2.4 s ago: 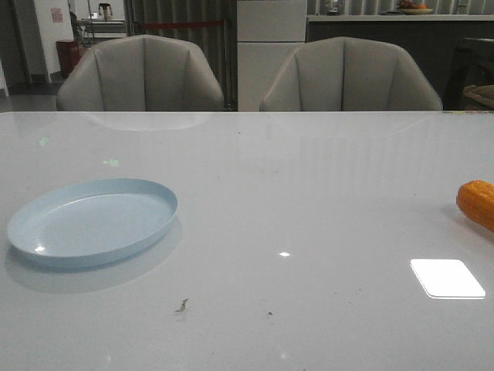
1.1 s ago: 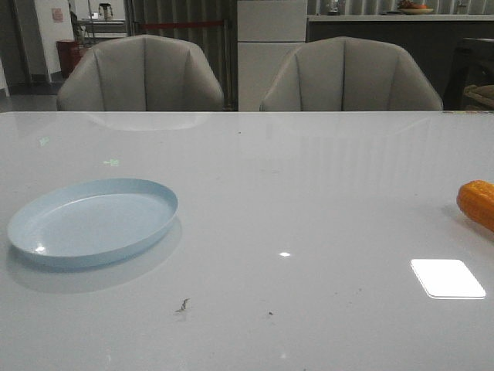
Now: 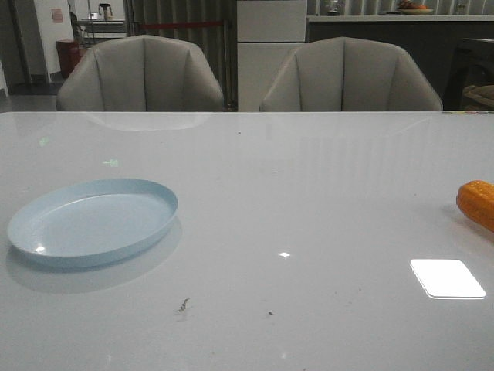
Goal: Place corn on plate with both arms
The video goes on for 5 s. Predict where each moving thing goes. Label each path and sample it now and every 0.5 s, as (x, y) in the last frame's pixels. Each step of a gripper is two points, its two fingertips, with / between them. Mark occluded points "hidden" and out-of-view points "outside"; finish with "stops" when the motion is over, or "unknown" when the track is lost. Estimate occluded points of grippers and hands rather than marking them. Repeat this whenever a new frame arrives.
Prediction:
light blue plate: (93, 222) (93, 222) (93, 222) (93, 222) (93, 222) (93, 222) (93, 222) (99, 215) (151, 187) (220, 205) (268, 246)
robot's left gripper: outside outside outside outside outside/(29, 170) (19, 200)/(49, 198) (28, 216)/(53, 214) (37, 212)/(47, 212) (81, 168)/(90, 166) (171, 180)/(179, 179) (186, 213)/(206, 213)

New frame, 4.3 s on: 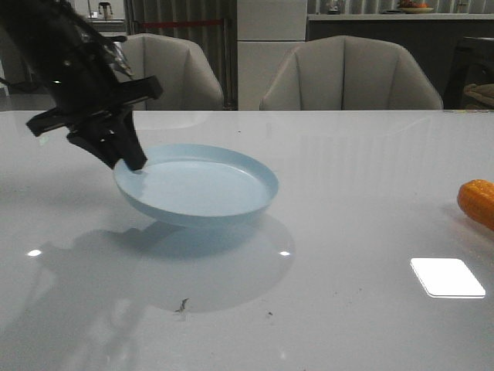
light blue plate: (196, 185) (255, 235) (268, 246) stops
orange corn cob: (479, 205) (479, 205) (479, 205) (479, 205) (479, 205) (479, 205) (479, 204) (476, 189) (375, 178) (295, 204) (282, 218)
robot's left gripper: (133, 174)/(142, 172) (193, 191)/(206, 191) (186, 165)/(205, 167) outside outside outside outside stops
robot's right gripper: outside outside outside outside outside outside (486, 216)/outside (478, 220)/outside (354, 177)/(387, 171) (254, 211)/(287, 199) (242, 227)/(280, 214)

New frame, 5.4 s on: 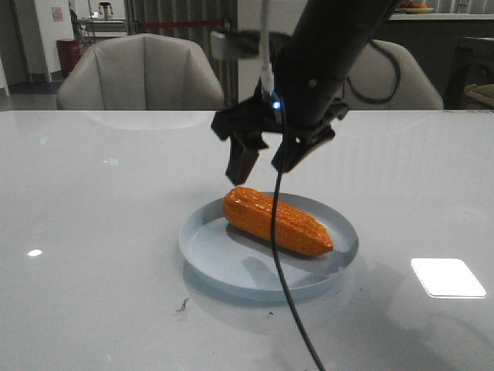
robot's right gripper: (236, 178)/(274, 169) outside outside outside outside outside outside outside outside outside outside

